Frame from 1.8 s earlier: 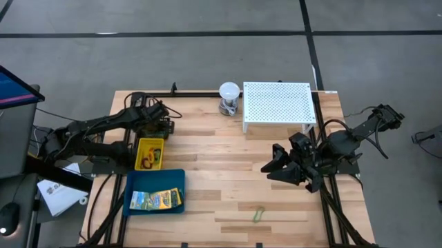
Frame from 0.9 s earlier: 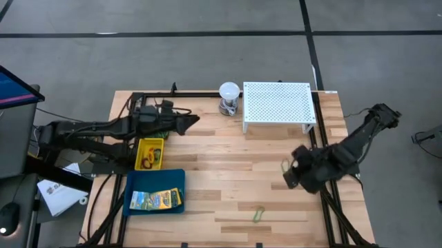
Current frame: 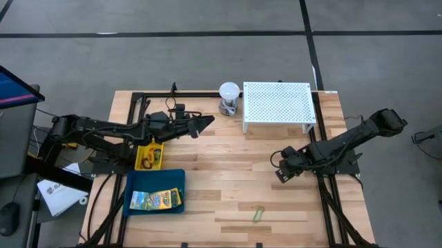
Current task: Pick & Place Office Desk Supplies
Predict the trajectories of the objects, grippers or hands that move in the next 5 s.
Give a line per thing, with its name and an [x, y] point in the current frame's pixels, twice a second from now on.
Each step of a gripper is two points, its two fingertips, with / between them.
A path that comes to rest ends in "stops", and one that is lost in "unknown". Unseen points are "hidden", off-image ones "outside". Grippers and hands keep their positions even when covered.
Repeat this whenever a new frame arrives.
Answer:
green rubber band: hidden hidden hidden hidden hidden [239, 145] [239, 146] hidden hidden [156, 132] [156, 132]
robot's left gripper: [213, 116]/[215, 117] [213, 116]/[215, 117] [215, 121]/[216, 122] [214, 169]/[213, 174] [243, 147]/[248, 159] [243, 149]/[245, 156] [235, 156]/[235, 156] [195, 152]/[195, 152] [174, 93]/[174, 93] [158, 125]/[158, 125] [159, 124]/[163, 125]
robot's right gripper: [285, 173]/[289, 170] [282, 173]/[287, 171] [276, 173]/[276, 173] [255, 166]/[255, 166] [239, 148]/[239, 148] [239, 147]/[239, 147] [240, 148]/[239, 147] [241, 156]/[240, 154] [243, 159]/[242, 157] stops

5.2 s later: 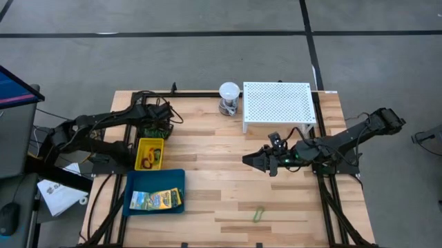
green rubber band: [258, 215] [258, 215] [258, 215] [258, 215] [258, 215] [258, 215] [258, 215] [256, 212] [251, 187] [247, 163] [245, 150]
robot's left gripper: [152, 125]/[160, 127] [149, 125]/[159, 129] [153, 124]/[164, 127] [159, 128]/[169, 130] [196, 140]/[190, 144] [228, 147]/[224, 159] [225, 140]/[222, 153] [225, 138]/[222, 150] [225, 143]/[223, 155] [219, 208]/[219, 217] [249, 161]/[246, 167]
robot's right gripper: [242, 161]/[242, 158] [242, 163]/[244, 160] [242, 163]/[243, 160] [244, 167]/[245, 164] [283, 212]/[287, 207] [265, 212]/[267, 205] [258, 213]/[261, 207] [261, 207]/[261, 206] [249, 183]/[249, 183] [252, 153]/[252, 153] [251, 148]/[251, 148]

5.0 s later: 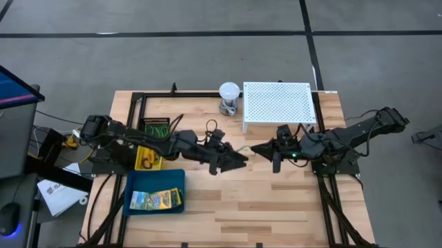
green rubber band: [245, 149] [245, 151] [246, 153] hidden hidden hidden [156, 127] [156, 129] hidden hidden hidden
robot's left gripper: [249, 161]/[247, 166] [247, 167]/[247, 170] [247, 164]/[247, 169] [248, 160]/[248, 162] [229, 173]/[229, 173] [190, 143]/[190, 143] [171, 118]/[171, 118] [155, 122]/[155, 122] [148, 131]/[148, 131] [145, 124]/[151, 128] [189, 133]/[190, 136]
robot's right gripper: [251, 148]/[251, 148] [251, 148]/[251, 148] [251, 149]/[251, 149] [251, 149]/[251, 149] [251, 153]/[251, 150] [249, 154]/[251, 148] [244, 146]/[247, 142] [241, 146]/[245, 143] stops

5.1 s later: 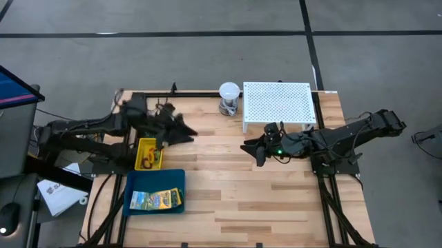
teal plastic bin: [154, 192] [154, 192] [154, 192] [157, 192] [166, 192] [175, 192] [192, 190] [202, 188] stops
light blue crayon box: [142, 201] [142, 201] [142, 201] [145, 201] [153, 200] [161, 199] [178, 197] [188, 196] stops
yellow crayon box: [160, 200] [160, 200] [160, 200] [163, 200] [170, 200] [178, 200] [195, 198] [205, 196] stops
yellow crayon box: [171, 198] [171, 198] [171, 198] [173, 199] [181, 200] [188, 200] [205, 197] [215, 196] stops
robot's left gripper: [198, 134]/[195, 139] [176, 188]/[178, 193] [188, 198]/[190, 201] [202, 194]/[205, 196] [178, 186]/[182, 188] [204, 193]/[210, 195] [240, 178]/[245, 179] [227, 152]/[228, 156] [191, 158]/[193, 165] [180, 164]/[183, 171] [179, 173]/[182, 179]
robot's right gripper: [240, 146]/[244, 142] [241, 152]/[244, 148] [243, 158]/[245, 154] [246, 168]/[248, 163] [247, 168]/[249, 163] [249, 171]/[251, 165] [254, 175]/[255, 169] [253, 168]/[256, 162] [229, 171]/[230, 163] [213, 169]/[214, 162] [207, 172]/[208, 165]

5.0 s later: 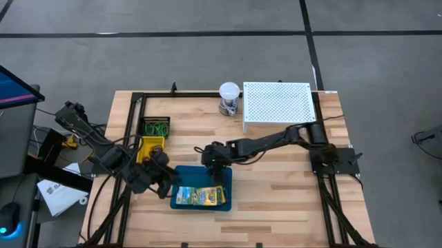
teal plastic bin: [202, 188] [201, 189] [201, 188] [202, 187] [209, 174] [232, 136] [261, 101] [284, 83] [285, 87] [284, 92] [291, 95]
light blue crayon box: [188, 196] [187, 196] [187, 197] [187, 198] [190, 185] [209, 139] [236, 98] [263, 74] [267, 77] [267, 85] [274, 87]
yellow crayon box: [205, 196] [204, 196] [202, 198] [200, 200] [202, 187] [220, 145] [245, 105] [269, 80] [272, 82] [269, 90] [276, 93]
yellow crayon box: [215, 196] [214, 196] [215, 198] [215, 200] [222, 189] [239, 155] [260, 122] [277, 102] [276, 103] [273, 108] [279, 110]
robot's left gripper: [179, 173]/[182, 179] [182, 175]/[185, 181] [183, 176]/[185, 181] [184, 187]/[184, 194] [185, 183]/[184, 189] [184, 177]/[182, 183] [184, 173]/[184, 179] [186, 164]/[186, 170] [188, 153]/[189, 159] [180, 140]/[181, 146] [183, 129]/[184, 134]
robot's right gripper: [207, 172]/[208, 165] [208, 172]/[208, 171] [204, 162]/[204, 161] [212, 166]/[212, 166] [219, 151]/[219, 151] [247, 119]/[247, 119] [281, 90]/[281, 90] [308, 80]/[308, 80] [297, 96]/[297, 96] [304, 95]/[304, 95] [309, 98]/[309, 98]

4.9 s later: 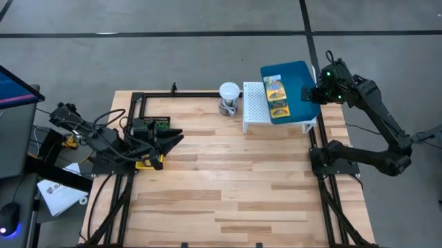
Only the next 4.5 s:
teal plastic bin: [290, 92] [294, 100] [297, 99] [299, 99] [301, 98] stops
light blue crayon box: [274, 85] [278, 91] [282, 90] [285, 89] [287, 89] stops
yellow crayon box: [276, 91] [279, 95] [283, 93] [286, 93] [288, 92] stops
yellow crayon box: [279, 108] [281, 112] [284, 110] [286, 110] [289, 109] stops
robot's right gripper: [309, 96]/[309, 96] [309, 108]/[309, 108] [313, 105]/[313, 105] [317, 105]/[317, 105] stops

